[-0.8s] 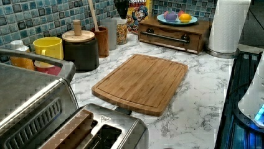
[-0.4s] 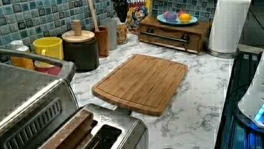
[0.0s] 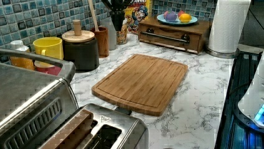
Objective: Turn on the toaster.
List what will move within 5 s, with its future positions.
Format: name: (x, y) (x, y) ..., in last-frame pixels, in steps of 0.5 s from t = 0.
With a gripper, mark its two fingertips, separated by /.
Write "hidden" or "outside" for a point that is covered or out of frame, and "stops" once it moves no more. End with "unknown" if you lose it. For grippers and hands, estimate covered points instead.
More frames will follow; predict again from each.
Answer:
brown toast slice: (69, 135) (69, 135) (69, 135) (69, 135) (69, 135) (69, 135) (69, 136) (70, 137) (70, 139) (72, 143) (73, 144)
black robot gripper: (118, 31)/(119, 29) (117, 44)/(118, 42) (116, 57)/(117, 54) (115, 69)/(116, 67) (117, 85)/(119, 83) (121, 102)/(122, 100) (122, 113)/(123, 110) (120, 114)/(122, 111) (119, 117)/(120, 114) (117, 124)/(119, 122) (116, 130)/(118, 127)

